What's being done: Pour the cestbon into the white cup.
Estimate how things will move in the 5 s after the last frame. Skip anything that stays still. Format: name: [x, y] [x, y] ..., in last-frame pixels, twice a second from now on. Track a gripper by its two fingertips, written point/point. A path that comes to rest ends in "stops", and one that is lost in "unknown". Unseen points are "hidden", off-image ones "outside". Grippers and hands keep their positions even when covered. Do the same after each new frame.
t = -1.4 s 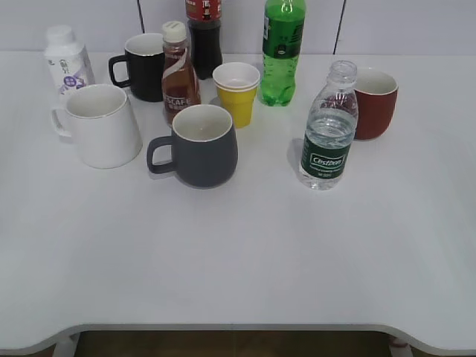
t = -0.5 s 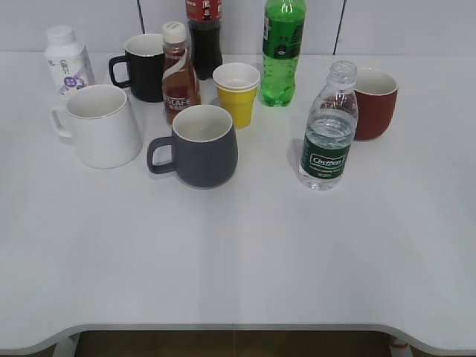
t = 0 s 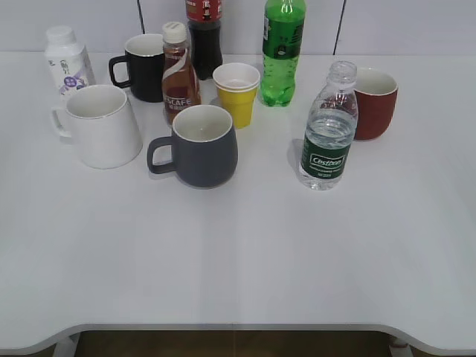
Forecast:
white mug: [101, 126] [101, 126] [101, 126] [101, 126] [101, 126] [100, 126] [93, 124] [82, 114] [72, 110] [90, 109] [132, 131]
robot's left gripper: outside outside outside outside/[6, 117] [22, 137]/[47, 141] [38, 116]/[60, 122] [53, 106]/[56, 107] [37, 67]/[40, 69] [29, 81]/[31, 82] [47, 73]/[50, 74] [97, 90]/[99, 92]
robot's right gripper: outside outside outside outside outside outside outside outside [461, 66]/outside [345, 154]/[385, 141] [299, 144]/[327, 134]

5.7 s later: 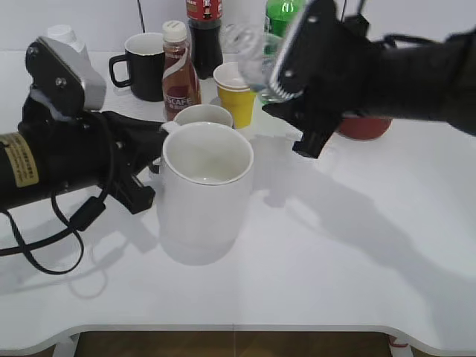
white mug: [205, 183] [184, 168] [191, 158] [199, 162] [204, 166] [204, 166] [204, 166] [203, 166] [190, 144] [110, 39] [97, 83]
Cestbon water bottle: [269, 67] [256, 78] [253, 80] [257, 86] [259, 83] [260, 77] [259, 72] [255, 67] [260, 34] [345, 44] [361, 75]
robot's left gripper: [168, 133]/[171, 135] [144, 123]/[147, 125] [147, 119]/[150, 120] [162, 121]/[165, 123] [161, 123]/[164, 125] [161, 122]/[164, 124] [161, 122]/[163, 124] [161, 122]/[163, 124] [148, 106]/[151, 108] [55, 7]/[58, 7] [57, 68]/[59, 68]
robot's right gripper: [271, 105]/[287, 69] [272, 102]/[276, 61] [278, 95]/[276, 54] [282, 94]/[273, 54] [283, 90]/[271, 51] [284, 71]/[269, 32] [285, 70]/[269, 31] [282, 71]/[270, 30] [259, 74]/[281, 41] [316, 68]/[348, 61] [329, 99]/[359, 93]

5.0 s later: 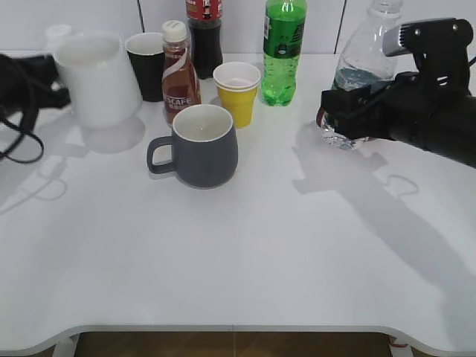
white mug: [96, 80] [110, 119] [111, 125] stops
Cestbon water bottle: [361, 75] [360, 75] [360, 75] [360, 75] [354, 86] [342, 105] [331, 120] [327, 123] stops
robot's left gripper: [54, 63]/[57, 63] [72, 103]/[74, 104] [73, 110]/[76, 111] [65, 105]/[79, 108] [62, 110]/[76, 114] [34, 124]/[49, 128] [3, 93]/[21, 98] outside outside outside outside
robot's right gripper: [329, 99]/[359, 93] [328, 100]/[358, 93] [328, 100]/[358, 93] [328, 100]/[358, 93] [327, 100]/[358, 94] [309, 145]/[335, 134] [302, 124]/[338, 111] [391, 36]/[447, 13] outside outside outside

